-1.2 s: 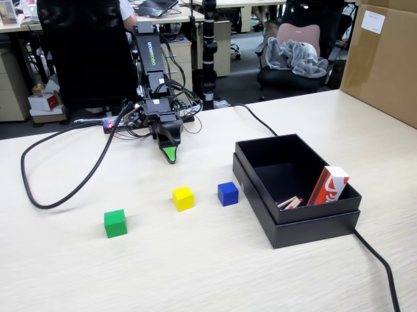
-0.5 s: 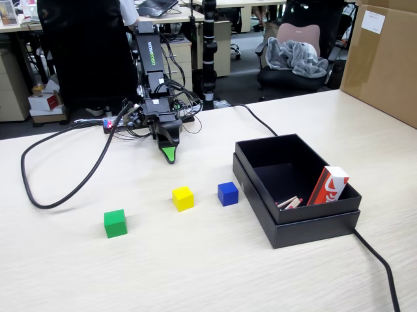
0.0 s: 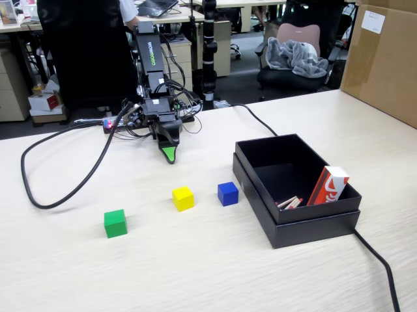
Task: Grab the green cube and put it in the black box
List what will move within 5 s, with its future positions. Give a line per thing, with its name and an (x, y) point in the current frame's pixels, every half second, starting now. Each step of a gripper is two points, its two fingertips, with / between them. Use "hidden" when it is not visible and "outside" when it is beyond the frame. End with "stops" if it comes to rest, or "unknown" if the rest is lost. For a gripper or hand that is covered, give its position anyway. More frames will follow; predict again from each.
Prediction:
black robot gripper: (172, 162)/(177, 146) (172, 162)/(177, 146) (172, 162)/(177, 146) (172, 162)/(177, 146) (172, 162)/(177, 146) (171, 161)/(175, 147) (159, 160)/(162, 157) (127, 171)/(125, 175) (112, 190)/(108, 200) (118, 216)/(116, 231) (118, 218)/(114, 235)

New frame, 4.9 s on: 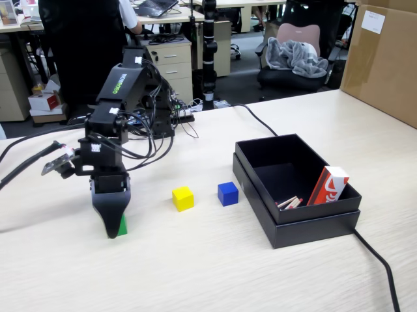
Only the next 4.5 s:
green cube: (115, 224) (124, 212) (218, 153) (261, 143) (272, 165) (278, 178) stops
black robot gripper: (117, 220)/(112, 238) (123, 211)/(121, 225) (213, 159)/(224, 162) (249, 140)/(267, 138) (248, 143)/(271, 138) (221, 138)/(240, 128) (182, 144)/(192, 134) (171, 159)/(177, 149) stops

